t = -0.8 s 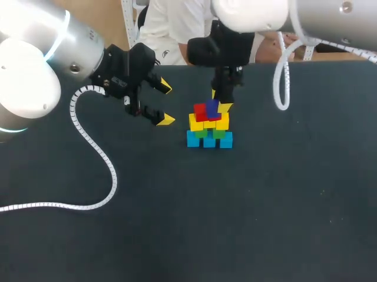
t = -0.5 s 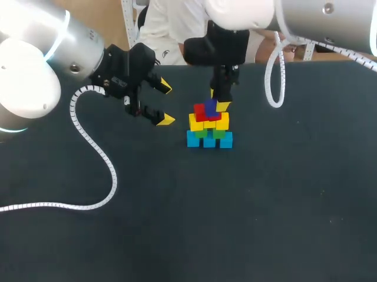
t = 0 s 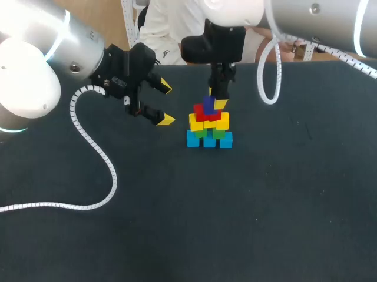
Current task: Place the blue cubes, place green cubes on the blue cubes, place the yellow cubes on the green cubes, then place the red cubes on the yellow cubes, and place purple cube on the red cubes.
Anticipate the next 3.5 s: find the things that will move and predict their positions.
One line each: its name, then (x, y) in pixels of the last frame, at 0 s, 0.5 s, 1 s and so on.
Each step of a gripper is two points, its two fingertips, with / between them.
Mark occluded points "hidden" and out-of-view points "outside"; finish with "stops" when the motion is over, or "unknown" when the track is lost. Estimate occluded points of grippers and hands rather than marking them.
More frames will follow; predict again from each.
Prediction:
robot's right gripper: (218, 108)/(215, 101) (218, 107)/(214, 100) (218, 106)/(215, 99) (217, 106)/(214, 99) (217, 105)/(213, 99) (217, 106)/(213, 99) (221, 103)/(213, 84) (240, 97)/(231, 78)

